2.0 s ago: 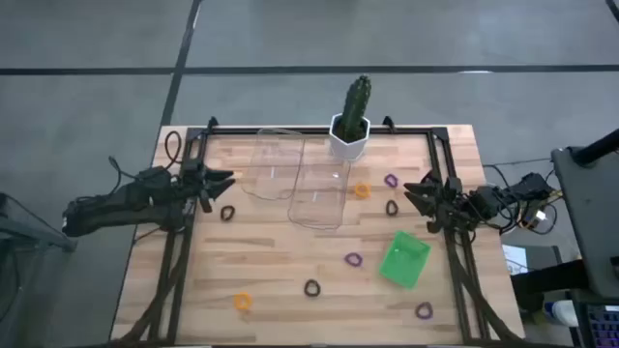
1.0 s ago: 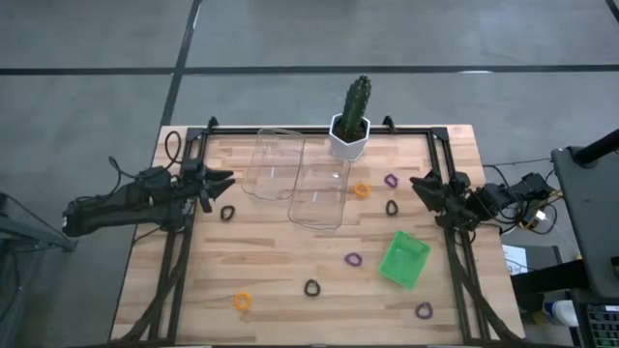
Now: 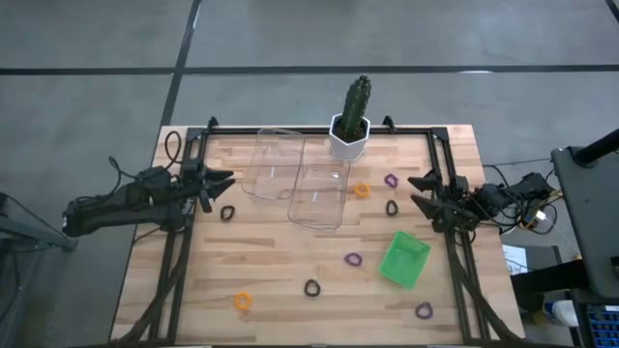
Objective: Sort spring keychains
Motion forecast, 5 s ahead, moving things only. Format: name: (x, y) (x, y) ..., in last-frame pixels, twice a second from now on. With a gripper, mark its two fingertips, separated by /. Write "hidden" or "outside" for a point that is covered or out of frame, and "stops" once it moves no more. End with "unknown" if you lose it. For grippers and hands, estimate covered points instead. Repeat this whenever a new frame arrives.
robot's right gripper: (409, 198)/(406, 182) (405, 202)/(413, 190) (401, 217)/(409, 201) (399, 221)/(407, 203) (399, 211)/(413, 199) (394, 207)/(409, 200) (392, 209)/(407, 204) (388, 203)/(403, 199) (391, 205)/(407, 202) (393, 206)/(405, 204) (399, 204)/(400, 204)

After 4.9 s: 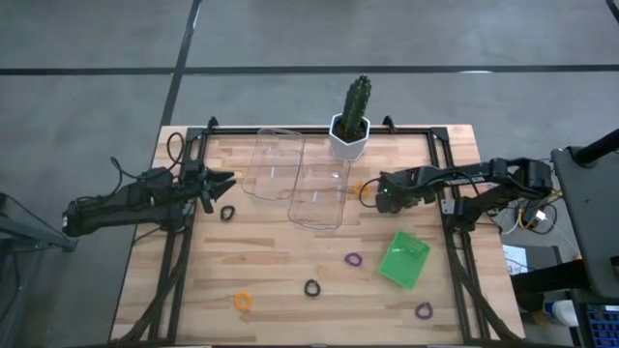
black spring keychain: (393, 208) hidden (387, 199) (415, 212) (426, 221) (409, 220) (396, 221) hidden hidden hidden hidden
robot's right gripper: (399, 205)/(401, 204) (391, 197)/(392, 197) (384, 195)/(384, 194) (408, 210)/(407, 210) (418, 216)/(418, 215) (390, 209)/(390, 208) (394, 218)/(394, 218) (410, 221)/(410, 221) (411, 248)/(412, 248) (410, 256)/(410, 256) (408, 257)/(410, 256)

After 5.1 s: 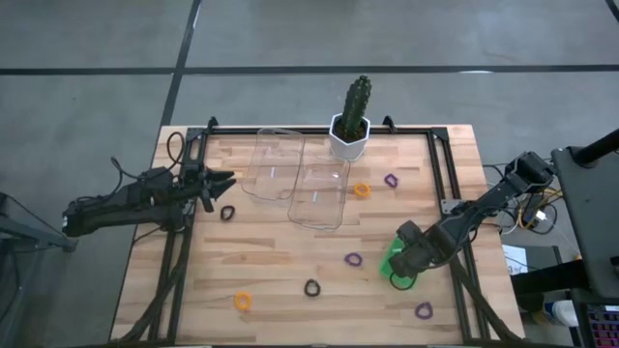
robot's left gripper: (238, 177)/(241, 183) (238, 177)/(241, 183) (238, 177)/(241, 183) (240, 173)/(242, 178) (255, 178)/(256, 184) (239, 190)/(243, 195) (225, 198)/(231, 202) (223, 203)/(229, 207) (223, 203)/(230, 207) (221, 205)/(231, 211) (222, 209)/(233, 214)
robot's right gripper: (408, 257)/(410, 255) (404, 260)/(409, 255) (392, 245)/(393, 242) (399, 221)/(399, 221) (402, 214)/(402, 214) (408, 209)/(408, 209) stops

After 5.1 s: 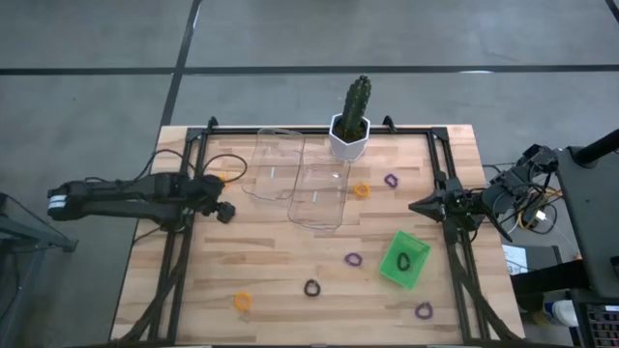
black spring keychain: hidden hidden (227, 213) (227, 213) (227, 213) (227, 213) (229, 215) (243, 210) (270, 210) (287, 225) (296, 233)
robot's left gripper: (223, 209)/(234, 215) (225, 209)/(236, 216) (226, 208)/(238, 216) (229, 209)/(240, 218) (227, 212)/(239, 220) (225, 217)/(230, 219) (223, 218)/(224, 218) (235, 211)/(235, 211) (280, 220)/(280, 220) (288, 239)/(288, 239) (292, 246)/(292, 246)

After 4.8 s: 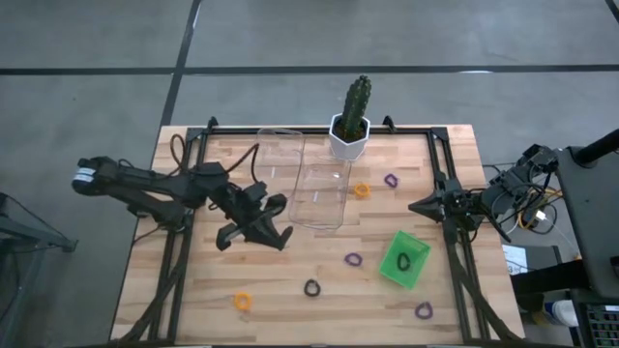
black spring keychain: (286, 235) (309, 231) (329, 231) (340, 222) (351, 213) (352, 211) (352, 215) (350, 218) (351, 217) (351, 221) (348, 226)
robot's left gripper: (285, 246)/(285, 246) (311, 242)/(311, 242) (327, 239)/(327, 239) (344, 231)/(344, 231) (350, 223)/(350, 223) (354, 222)/(354, 222) (351, 225)/(351, 225) (349, 228)/(349, 228) (350, 228)/(350, 228) (350, 230)/(350, 230) (348, 236)/(348, 236)
robot's right gripper: (408, 208)/(408, 208) (406, 208)/(406, 208) (391, 217)/(391, 217) (377, 220)/(377, 212) (367, 212)/(370, 198) (355, 207)/(360, 193) (356, 210)/(360, 196) (355, 214)/(358, 199) (355, 218)/(357, 203) (349, 224)/(350, 209) (344, 226)/(345, 211)

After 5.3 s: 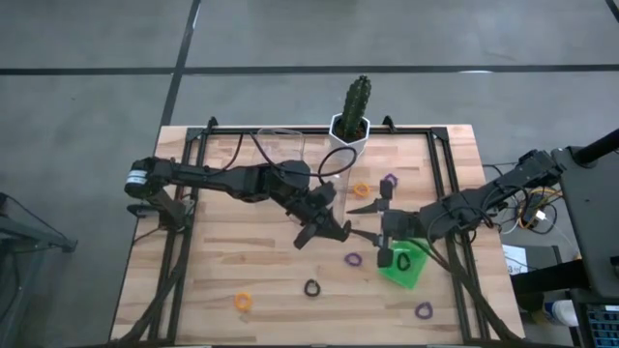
robot's left gripper: (345, 239)/(345, 239) (341, 245)/(341, 245) (341, 246)/(341, 246) (342, 246)/(342, 246) (342, 246)/(342, 246) (342, 247)/(342, 247) (344, 244)/(343, 245) (347, 239)/(346, 242) (343, 237)/(340, 246) (344, 226)/(343, 236) (343, 222)/(342, 232)
robot's right gripper: (346, 229)/(347, 214) (348, 235)/(347, 221) (347, 238)/(347, 223) (346, 237)/(345, 222) (346, 243)/(344, 232) (345, 239)/(345, 238) (345, 239)/(345, 238) (345, 237)/(345, 237) (345, 234)/(345, 234) stops

